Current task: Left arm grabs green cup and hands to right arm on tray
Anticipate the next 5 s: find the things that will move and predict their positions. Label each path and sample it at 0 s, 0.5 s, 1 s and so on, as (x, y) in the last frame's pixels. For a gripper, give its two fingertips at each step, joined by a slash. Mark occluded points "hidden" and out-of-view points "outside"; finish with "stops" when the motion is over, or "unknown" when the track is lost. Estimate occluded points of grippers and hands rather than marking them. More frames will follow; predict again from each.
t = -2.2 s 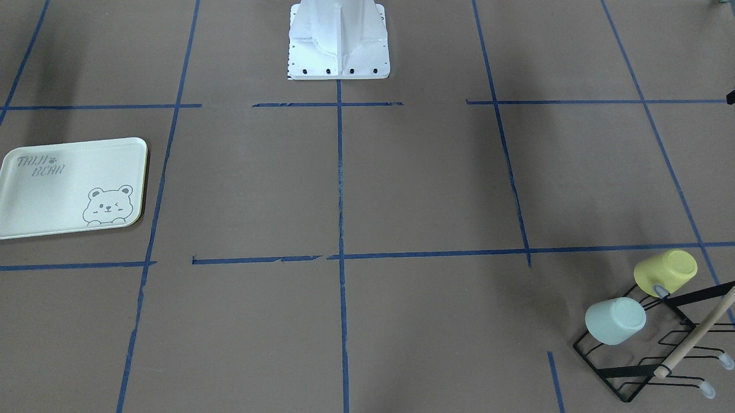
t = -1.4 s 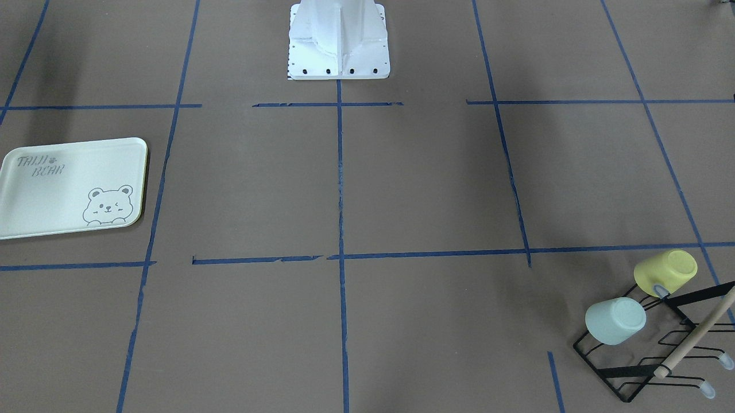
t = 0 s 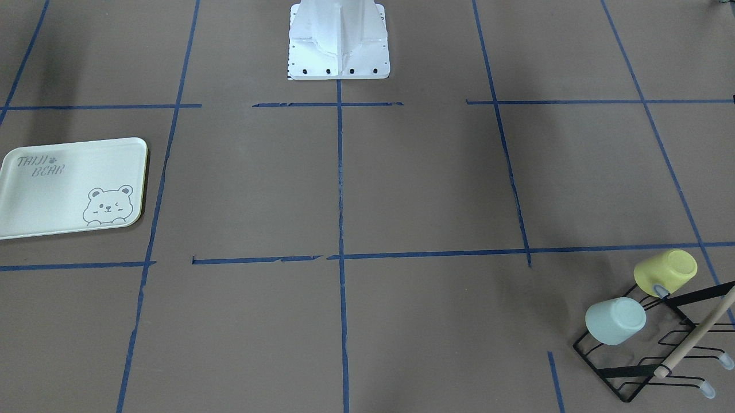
pale green cup: (616, 320) (616, 320) (616, 320) (616, 320) (616, 320) (616, 320) (616, 320) (616, 320) (642, 326) (636, 294) (609, 252)
robot's left gripper: outside/(734, 102) outside/(715, 125) (691, 183)/(644, 188) (663, 263)/(616, 277) (661, 291)/(615, 307) (658, 302)/(613, 319) (652, 309)/(606, 325) (640, 307)/(595, 322) (656, 316)/(623, 326) (673, 294)/(637, 302) (640, 239)/(605, 246)

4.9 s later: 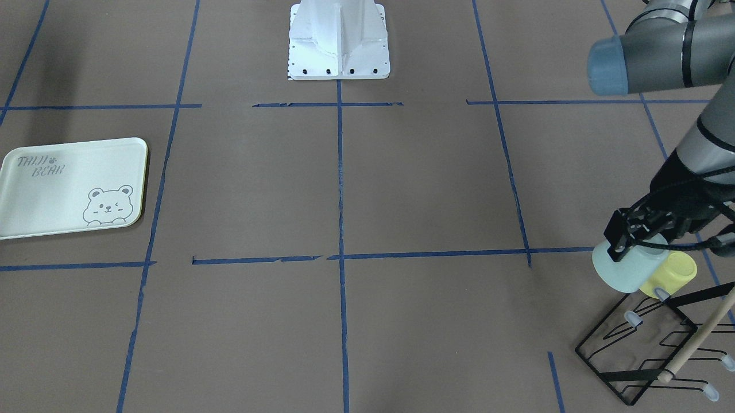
pale green cup: (628, 263) (526, 205) (455, 155) (406, 112) (367, 70) (347, 31) (333, 6) (327, 4) (321, 2) (316, 1) (312, 1)
robot's left gripper: (654, 251)/(617, 259) (549, 188)/(518, 194) (454, 152)/(429, 151) (405, 106)/(387, 97) (373, 72)/(363, 56) (347, 34)/(342, 14) (342, 1)/outside outside outside outside outside
robot's right gripper: outside outside (98, 115)/(61, 133) (206, 87)/(176, 108) (229, 16)/(220, 52) outside/(262, 1) outside outside outside outside outside

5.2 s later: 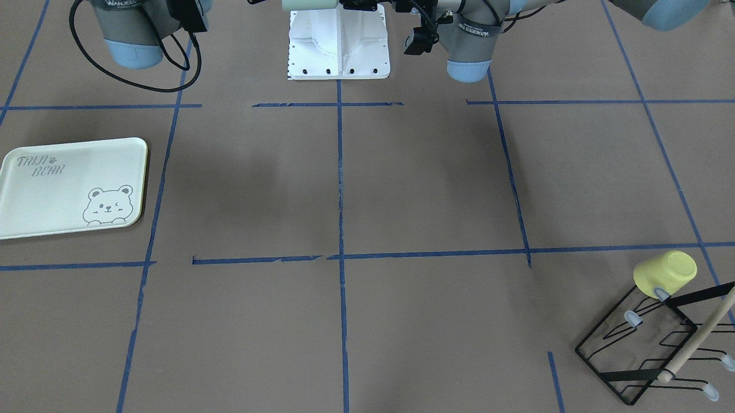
pale green cup: (310, 1) (281, 20) (251, 39) (222, 58) (161, 92) (97, 127) (32, 162) (18, 168) (21, 169) (35, 170) (49, 171)
robot's left gripper: outside outside (332, 3)/outside (361, 49)/(365, 26) (370, 87)/(367, 69) (374, 108)/(365, 94) (377, 118)/(366, 107) (393, 140)/(373, 132) (404, 150)/(380, 144) (436, 152)/(403, 147) (468, 148)/(430, 145)
robot's right gripper: outside outside outside (231, 38)/(231, 40) (139, 122)/(139, 123) (38, 152)/(37, 153) (30, 164)/(28, 164) (21, 172)/(19, 173) (38, 167)/(35, 167) (57, 167)/(55, 167) (71, 169)/(69, 169)

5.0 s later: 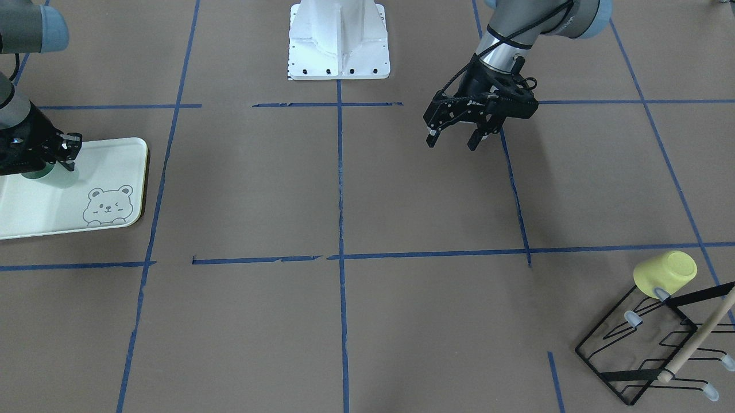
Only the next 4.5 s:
robot's left gripper: (468, 148)/(431, 145) (471, 148)/(433, 145) (478, 148)/(440, 145) (553, 127)/(511, 123) (655, 105)/(609, 97) outside/(713, 99) outside/(727, 99) outside/(732, 105) outside/(734, 112) outside
robot's right gripper: (72, 170)/(70, 170) (84, 178)/(81, 179) (90, 165)/(48, 171) (16, 140)/outside outside outside stops

